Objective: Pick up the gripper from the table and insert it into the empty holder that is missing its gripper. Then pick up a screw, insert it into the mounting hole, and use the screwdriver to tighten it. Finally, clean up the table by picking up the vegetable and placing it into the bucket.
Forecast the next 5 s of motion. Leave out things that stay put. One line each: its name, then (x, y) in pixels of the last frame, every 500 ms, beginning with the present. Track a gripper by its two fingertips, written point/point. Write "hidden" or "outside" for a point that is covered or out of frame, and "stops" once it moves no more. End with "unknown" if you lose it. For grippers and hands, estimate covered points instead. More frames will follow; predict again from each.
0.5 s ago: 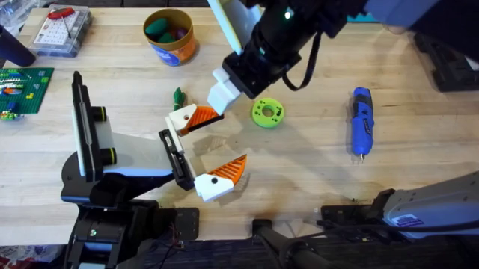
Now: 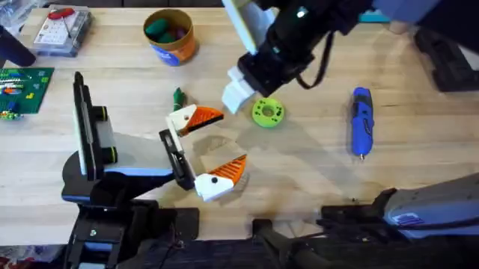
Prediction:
robot's right gripper: (245, 104)/(274, 84) (275, 110)/(305, 94) (282, 123)/(310, 111) (279, 116)/(307, 106) (276, 114)/(302, 105) (277, 114)/(297, 106) (277, 113)/(296, 106) (279, 116)/(294, 111) (280, 115)/(292, 110) (281, 116)/(291, 112) (280, 116)/(288, 113)

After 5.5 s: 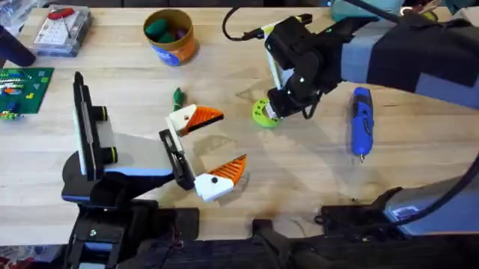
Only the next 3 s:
small black screw: hidden hidden hidden (279, 78) (271, 74) (256, 67) (245, 61)
robot's right gripper: (282, 114)/(286, 113) (284, 113)/(284, 113) (283, 112)/(283, 112) (284, 86)/(284, 86) (290, 57)/(290, 57) (274, 54)/(274, 54) (244, 52)/(244, 52)

